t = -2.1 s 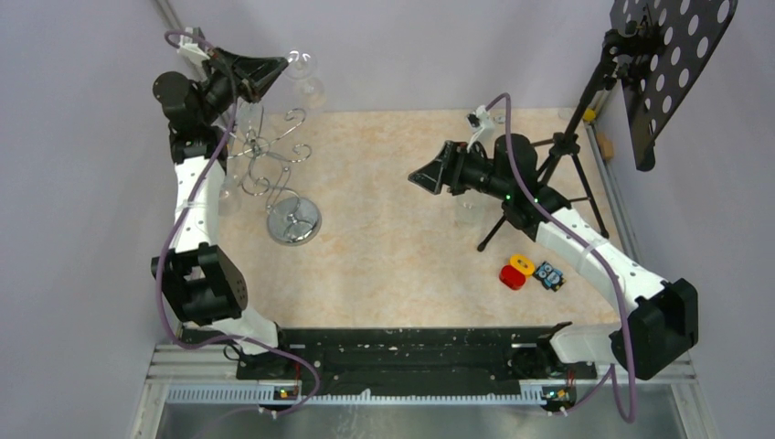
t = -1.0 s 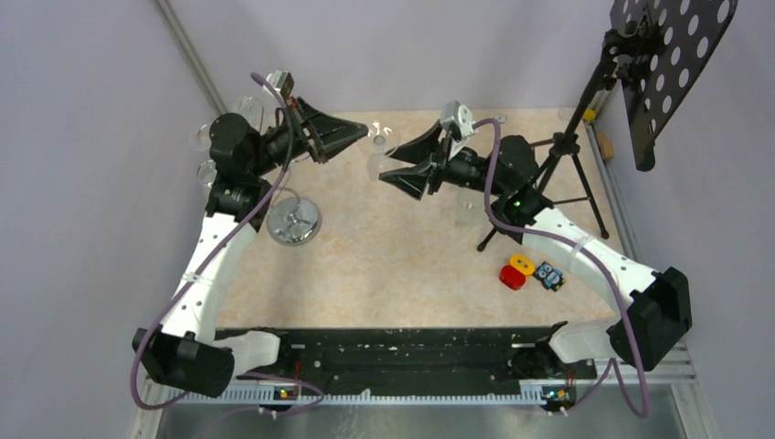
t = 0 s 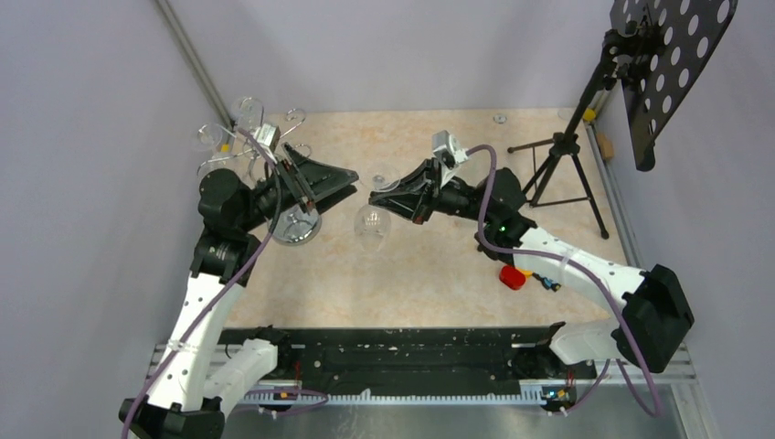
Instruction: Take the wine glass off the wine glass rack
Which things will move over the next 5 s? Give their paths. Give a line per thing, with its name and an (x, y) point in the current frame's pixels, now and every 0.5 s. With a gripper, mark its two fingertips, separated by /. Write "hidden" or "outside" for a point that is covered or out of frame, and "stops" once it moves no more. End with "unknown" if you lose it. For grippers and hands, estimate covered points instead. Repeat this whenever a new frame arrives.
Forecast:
slim clear wine glass: (373, 217) (396, 184) (404, 174) (390, 177) (384, 168) (378, 160) (370, 158) (368, 154) (390, 156) (412, 158) (414, 160)
robot's left gripper: (356, 185)/(356, 173) (343, 209)/(351, 202) (350, 211)/(354, 201) (352, 197)/(355, 185) (361, 187)/(362, 183) (362, 172)/(363, 170) (363, 152)/(364, 151) (380, 156)/(382, 155) (402, 182)/(405, 182) (418, 164)/(420, 164) (424, 170)/(427, 171)
robot's right gripper: (370, 195)/(370, 194) (415, 160)/(415, 160) (424, 155)/(424, 156) (408, 159)/(408, 159) (397, 155)/(397, 155) (399, 145)/(399, 146) (393, 153)/(393, 159) (400, 173)/(405, 178) (455, 178)/(468, 182) (468, 191)/(481, 194) (468, 193)/(481, 197)

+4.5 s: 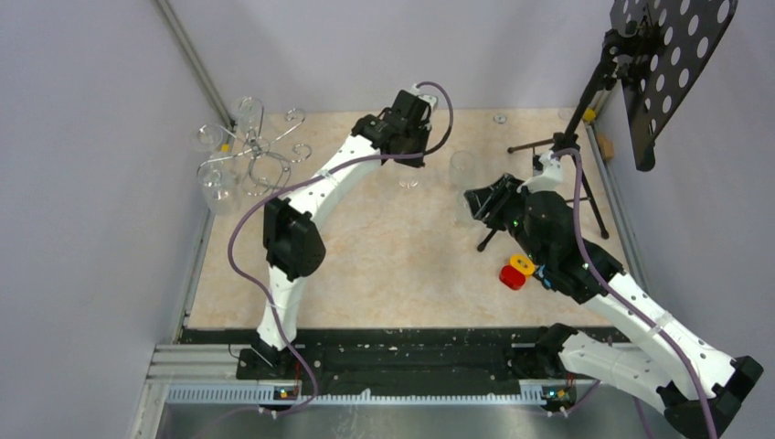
robot's left gripper: (418, 164)/(420, 164) (424, 170)/(427, 171) (420, 158)/(438, 165) (419, 153)/(438, 161) (418, 152)/(437, 159) (391, 114)/(425, 124) (241, 107)/(279, 97) (180, 180)/(212, 153) (196, 202)/(215, 178) (198, 193)/(212, 171) (203, 186)/(209, 176)
robot's right gripper: (468, 191)/(482, 194) (468, 193)/(481, 197) (468, 193)/(481, 197) (470, 195)/(482, 199) (470, 198)/(482, 203) (467, 199)/(482, 204) (460, 194)/(474, 199) (450, 197)/(465, 200) (443, 199)/(459, 201) stops

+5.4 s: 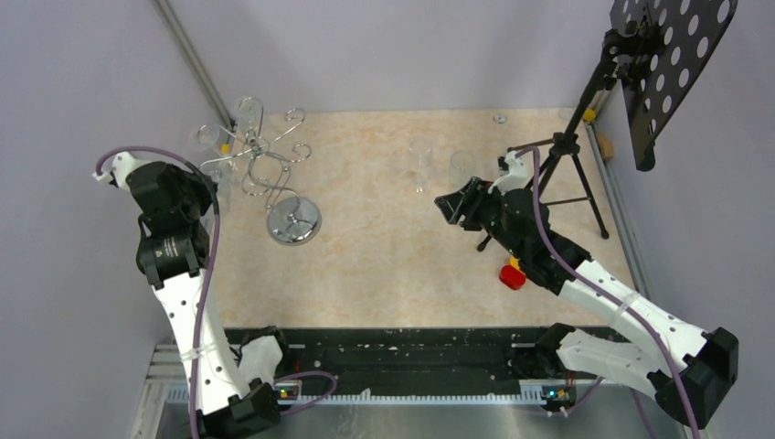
short-stemmed clear wine glass: (216, 187) (214, 187) (212, 187) (213, 184) (214, 182) (214, 181) (217, 183) (223, 180) (227, 187) (225, 195) (230, 205)
robot's left gripper: (203, 182)/(206, 177) (205, 179)/(207, 176) (202, 179)/(203, 177) (199, 174)/(199, 173) (191, 174)/(192, 173) (189, 170)/(189, 168) (189, 164)/(189, 163) (210, 155)/(210, 154) (217, 167)/(217, 166) (210, 176)/(210, 175) (212, 191)/(212, 190)
robot's right gripper: (438, 198)/(454, 199) (438, 197)/(454, 198) (439, 196)/(455, 197) (439, 195)/(455, 197) (440, 194)/(456, 196) (441, 194)/(456, 196) (441, 193)/(456, 196) (443, 192)/(458, 194) (440, 194)/(457, 196) (428, 200)/(447, 200) (416, 204)/(433, 199)

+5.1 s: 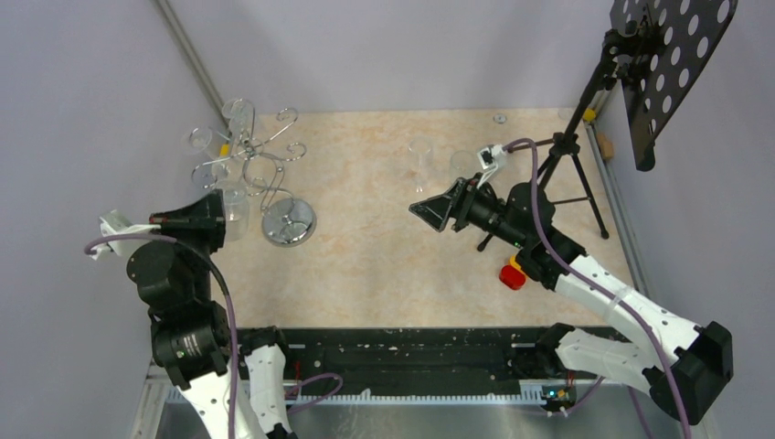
short-stemmed clear wine glass: (231, 207) (265, 193) (299, 172) (329, 164) (359, 156) (378, 151) (388, 155) (412, 168) (423, 191) (420, 204) (419, 206)
robot's left gripper: (217, 191)/(217, 190) (262, 177)/(262, 177) (279, 149)/(279, 148) (335, 131)/(334, 130) (337, 125)/(337, 124) (342, 128)/(341, 128) (346, 149)/(325, 133) (296, 160)/(324, 154) (280, 170)/(316, 166) stops
robot's right gripper: (412, 205)/(427, 199) (407, 199)/(420, 195) (405, 183)/(408, 178) (405, 168)/(404, 167) (397, 168)/(395, 168) (393, 166)/(391, 164) (393, 162)/(393, 161) (420, 189)/(421, 189) (409, 201)/(410, 201) (412, 212)/(413, 211) (412, 211)/(419, 208)

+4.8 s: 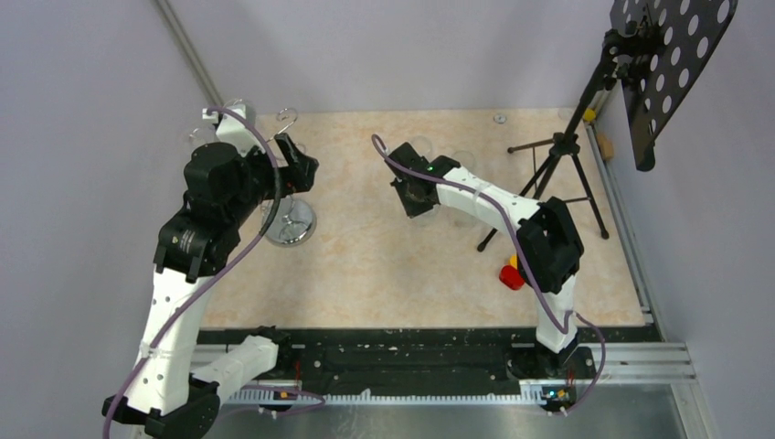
round clear wine glass: (208, 148) (208, 148) hidden (208, 148) (208, 148) (208, 148) (208, 148) (208, 148) (209, 146) (213, 137) (217, 127)
robot's left gripper: (279, 167)/(315, 162) (274, 157)/(310, 150) (264, 127)/(299, 114) (186, 137)/(205, 109) (184, 152)/(186, 122) (177, 158)/(181, 133) (191, 155)/(195, 138) (189, 145)/(190, 142) (193, 138)/(193, 138) (182, 123)/(182, 123) (200, 117)/(200, 117)
robot's right gripper: (414, 213)/(416, 212) (407, 201)/(418, 196) (415, 184)/(426, 182) (416, 191)/(426, 190) (419, 208)/(428, 207) (420, 213)/(429, 211) stops

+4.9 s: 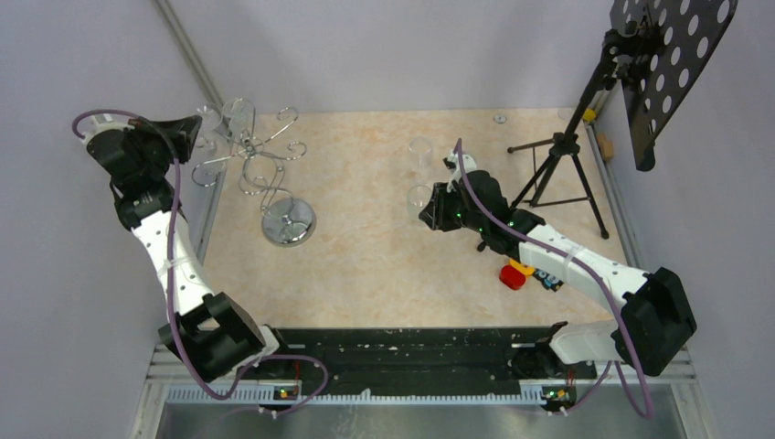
round clear wine glass: (217, 127) (212, 130) (197, 139) (164, 124) (181, 98) (246, 91) (334, 127) (387, 177) (403, 205) (402, 209) (414, 192)
robot's left gripper: (198, 117)/(198, 117) (200, 121)/(200, 121) (187, 132)/(187, 132) (159, 126)/(159, 126) (164, 95)/(164, 95) (234, 82)/(234, 82) (310, 110)/(310, 110) (378, 166)/(378, 166) (386, 184)/(386, 184) (385, 186)/(385, 186) (382, 187)/(379, 176)
robot's right gripper: (420, 214)/(428, 213) (421, 216)/(430, 214) (418, 216)/(433, 213) (418, 213)/(435, 210) (421, 208)/(438, 205) (429, 203)/(447, 200) (431, 206)/(445, 199) (423, 195)/(433, 176) (395, 210)/(399, 186) (385, 205)/(385, 200) (401, 172)/(402, 170)

